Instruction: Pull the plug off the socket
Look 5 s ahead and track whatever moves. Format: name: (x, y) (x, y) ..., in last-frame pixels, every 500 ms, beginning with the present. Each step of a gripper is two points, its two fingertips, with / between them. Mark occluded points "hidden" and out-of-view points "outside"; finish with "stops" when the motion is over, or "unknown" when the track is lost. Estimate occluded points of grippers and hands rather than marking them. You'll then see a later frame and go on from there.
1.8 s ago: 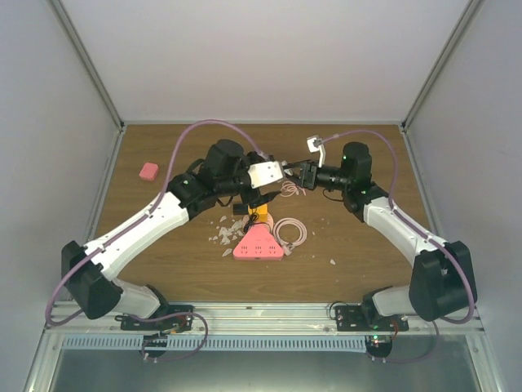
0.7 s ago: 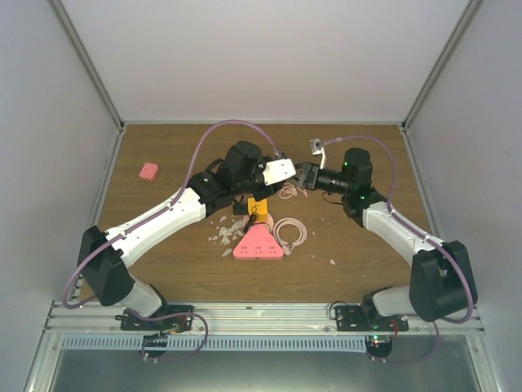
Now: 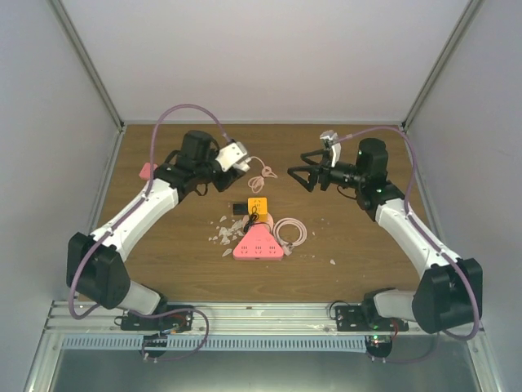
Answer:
white charger with pink cable: (242, 166) (187, 149) (163, 145) (163, 150) (165, 155) stops
robot's left gripper: (235, 162)/(243, 173) (181, 149)/(191, 156) (158, 147)/(167, 150) (159, 152)/(168, 155) (158, 157)/(172, 161) (154, 151)/(172, 159) (167, 168)/(186, 177) (197, 187)/(211, 197) (209, 197)/(219, 207) (218, 212)/(224, 219) (229, 223)/(232, 228)
robot's right gripper: (289, 171)/(301, 157) (292, 178)/(308, 160) (292, 185)/(308, 167) (290, 191)/(304, 172) (289, 195)/(301, 176) (288, 200)/(298, 177) (273, 205)/(276, 178) (260, 215)/(259, 189) (255, 218)/(254, 196) (257, 218)/(256, 201) (266, 219)/(267, 202)

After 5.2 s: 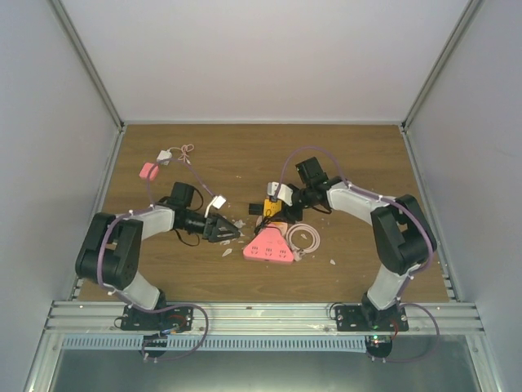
robot's left gripper: (237, 230)/(239, 235) (248, 248)/(249, 249) (255, 251)/(255, 251) (257, 249)/(257, 248) (257, 248)/(257, 248) (257, 249)/(257, 250) (257, 250)/(258, 251) stops

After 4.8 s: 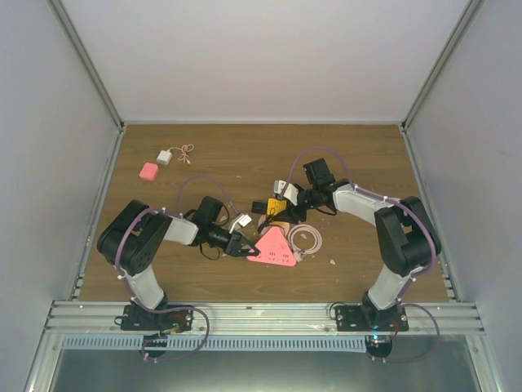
pink triangular power strip: (272, 249) (272, 246) (272, 247) (271, 247) (271, 246) (270, 246) (270, 246) (270, 240) (268, 238) stops
black adapter with cable: (259, 208) (260, 207) (259, 207) (259, 206) (258, 206) (257, 206) (256, 206) (258, 203) (259, 199) stops
robot's left gripper: (256, 251)/(258, 253) (260, 250)/(262, 253) (259, 251)/(260, 252) (258, 250)/(260, 251) (259, 249)/(261, 249) (256, 250)/(259, 251) (256, 250)/(259, 252) (258, 245)/(261, 249) (260, 247)/(262, 248) (259, 247)/(260, 247) (260, 242)/(261, 241)

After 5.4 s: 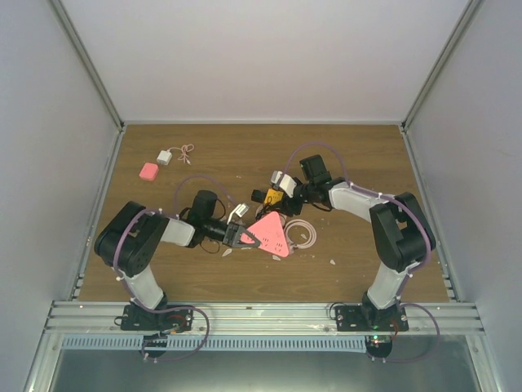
pink triangular power strip: (267, 234) (252, 221) (230, 197) (208, 173) (211, 161) (216, 155) stops
yellow cube socket: (274, 200) (274, 200) (275, 200) (275, 199) (275, 199) (275, 199) (275, 199) (274, 200) (268, 208) (263, 216) (261, 220)
black adapter with cable: (259, 197) (259, 196) (259, 196) (260, 195) (260, 195) (260, 195) (260, 195) (259, 196) (252, 206) (246, 215) (244, 220)
round pink socket with cord: (272, 219) (272, 219) (272, 218) (272, 217) (272, 217) (272, 217) (272, 217) (272, 218) (267, 226) (264, 234) (262, 238)
robot's left gripper: (259, 244)/(259, 244) (252, 241)/(252, 244) (219, 207)/(222, 210) (194, 180)/(197, 181) (206, 172)/(209, 172) (212, 163)/(216, 162) (203, 162)/(218, 160) (195, 153)/(214, 155) (198, 159)/(215, 172) (225, 206)/(230, 228) (237, 212)/(239, 231)
robot's right gripper: (272, 208)/(277, 194) (273, 207)/(278, 192) (273, 207)/(278, 192) (273, 207)/(278, 192) (273, 207)/(278, 192) (273, 207)/(278, 192) (273, 207)/(278, 193) (272, 208)/(277, 193) (265, 217)/(268, 201) (261, 228)/(260, 211) (260, 230)/(259, 213)

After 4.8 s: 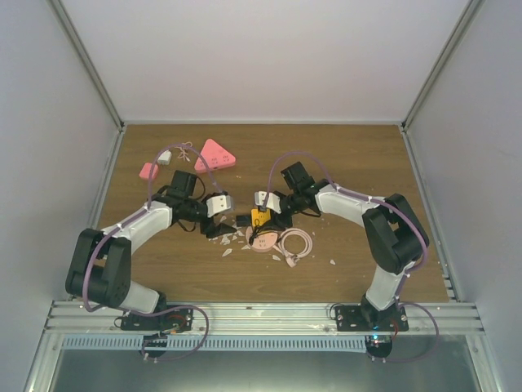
black adapter with cable: (244, 220) (244, 220) (243, 220) (240, 220) (231, 220) (210, 214) (178, 204) (145, 200) (138, 209) stops
robot's left gripper: (233, 210)/(235, 230) (242, 215)/(243, 230) (243, 217)/(244, 224) (239, 217)/(240, 224) (233, 217)/(233, 224) (215, 214)/(216, 221) (176, 195)/(179, 201) (137, 197)/(142, 202) (135, 207)/(140, 211) (131, 206)/(148, 222) (135, 196)/(152, 217)

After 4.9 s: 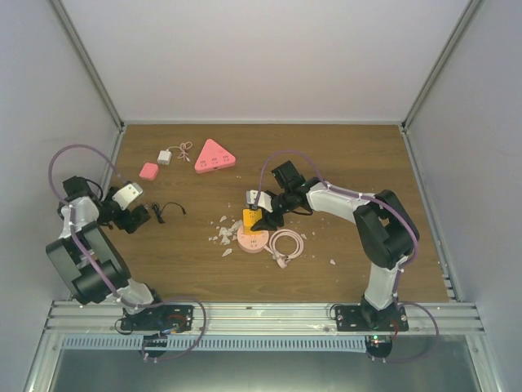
robot's left gripper: (132, 198)/(149, 217) (180, 189)/(190, 217) (230, 206)/(232, 236) (252, 209)/(254, 238) (254, 211)/(256, 232) stops
robot's right gripper: (253, 230)/(252, 213) (260, 239)/(259, 214) (270, 230)/(272, 203) (277, 234)/(282, 206) (278, 239)/(280, 213) (271, 239)/(271, 227) (260, 251)/(259, 247) (260, 252)/(258, 241) (257, 250)/(256, 243) stops

